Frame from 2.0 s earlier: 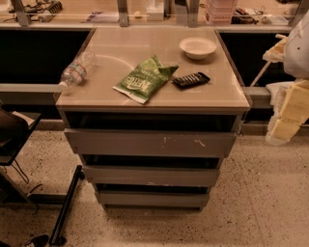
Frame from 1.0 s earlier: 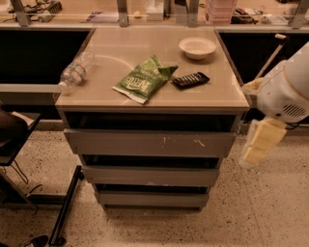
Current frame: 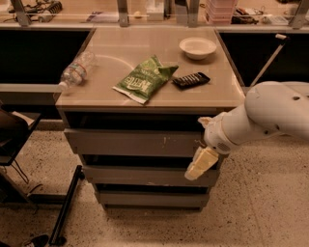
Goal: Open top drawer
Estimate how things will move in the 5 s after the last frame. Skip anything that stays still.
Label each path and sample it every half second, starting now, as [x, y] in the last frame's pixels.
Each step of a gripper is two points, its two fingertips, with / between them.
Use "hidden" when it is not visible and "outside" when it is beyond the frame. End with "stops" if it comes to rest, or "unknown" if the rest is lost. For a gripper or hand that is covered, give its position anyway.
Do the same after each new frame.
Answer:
grey top drawer: [150, 136] [150, 136] [150, 136] [150, 136] [150, 136] [150, 136] [150, 136] [150, 137] [150, 139] [150, 141] [149, 144]
robot gripper: [199, 120]/[189, 178] [201, 121]/[188, 179] [197, 121]/[183, 176] [191, 119]/[175, 172] [184, 117]/[167, 167] [179, 123]/[163, 169] [177, 126]/[161, 165] [174, 132]/[163, 153] [173, 136]/[164, 151] [173, 139]/[165, 155] [172, 143]/[164, 159]

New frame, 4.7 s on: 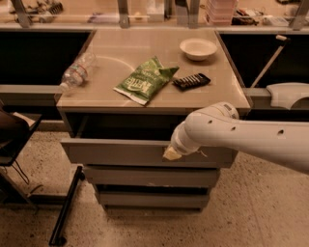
grey top drawer: [150, 142] [149, 145] [148, 148] [148, 151] [148, 153] [148, 155] [147, 156] [147, 157] [147, 159] [147, 161] [146, 162]
robot gripper: [173, 140]/[165, 156] [171, 145]/[164, 161] [170, 149]/[164, 165] [171, 154]/[165, 171] [172, 158]/[166, 176] [173, 161]/[167, 179] [175, 163]/[168, 182] [175, 165]/[169, 184] [176, 168]/[170, 188] [177, 171]/[171, 191] [178, 173]/[171, 193]

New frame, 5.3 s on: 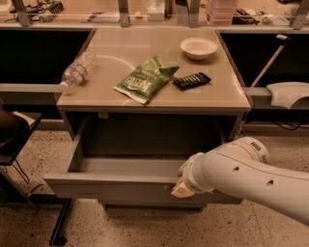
grey top drawer: [146, 162] [146, 165] [146, 166] [146, 167] [145, 168] [145, 169] [145, 170] stops
robot gripper: [179, 173]/[172, 193] [179, 178]/[173, 198] [180, 180]/[173, 201] [181, 182]/[175, 203] [182, 184]/[175, 206] [182, 186]/[176, 207] [183, 187]/[177, 209] [184, 189]/[177, 211] [185, 192]/[178, 213] stops

